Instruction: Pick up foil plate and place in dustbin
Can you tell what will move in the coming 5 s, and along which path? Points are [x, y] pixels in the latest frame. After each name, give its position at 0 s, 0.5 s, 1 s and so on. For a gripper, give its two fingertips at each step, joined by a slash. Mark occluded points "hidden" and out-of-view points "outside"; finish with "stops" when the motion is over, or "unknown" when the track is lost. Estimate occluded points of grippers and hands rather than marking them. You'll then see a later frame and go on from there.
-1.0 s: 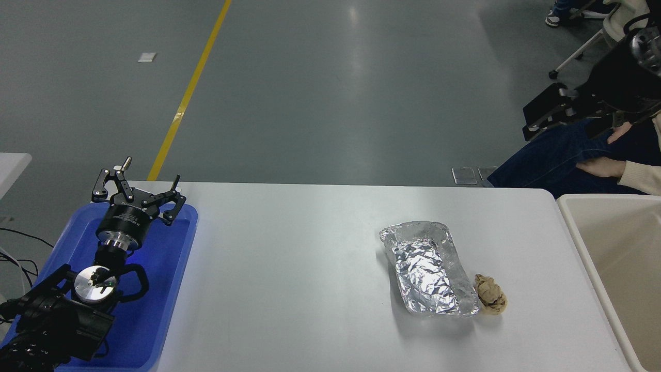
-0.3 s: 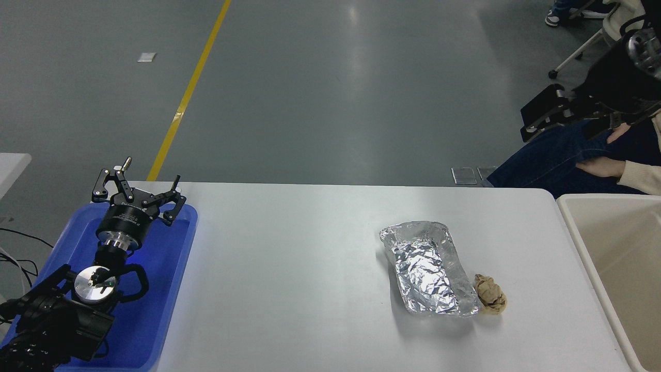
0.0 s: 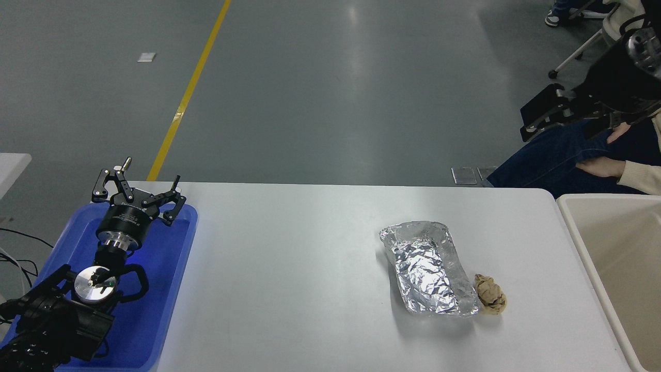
silver foil plate: [429, 269] [429, 269] [429, 269] [429, 269] [429, 269] [429, 269] [429, 269] [431, 266] [451, 266] [462, 265] [476, 220]
robot's right gripper: [528, 134]/[586, 131] [527, 139]/[585, 136] [506, 173]/[559, 172] [471, 224]/[517, 223] [452, 247]/[488, 245] [450, 263]/[482, 260] [455, 268]/[456, 268] [455, 269]/[455, 269] [477, 270]/[477, 270] [490, 269]/[490, 269] [508, 220]/[508, 220]

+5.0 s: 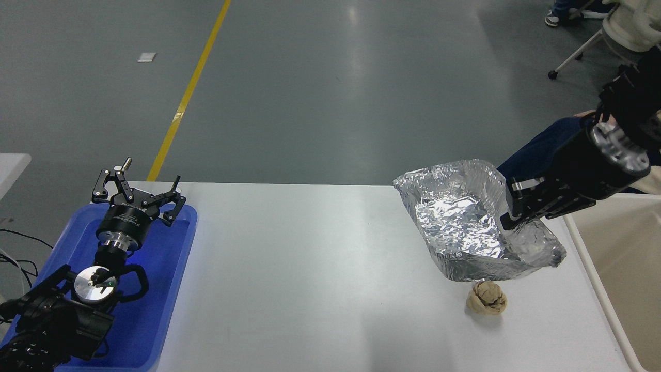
silver foil plate: [475, 221] [507, 171] [555, 162] [660, 181] hidden hidden [660, 251] [660, 282] hidden hidden hidden
robot's right gripper: [507, 221]/[507, 221] [543, 172]/[543, 172] [593, 169]/[593, 169] outside outside outside outside outside outside outside [623, 228]/outside

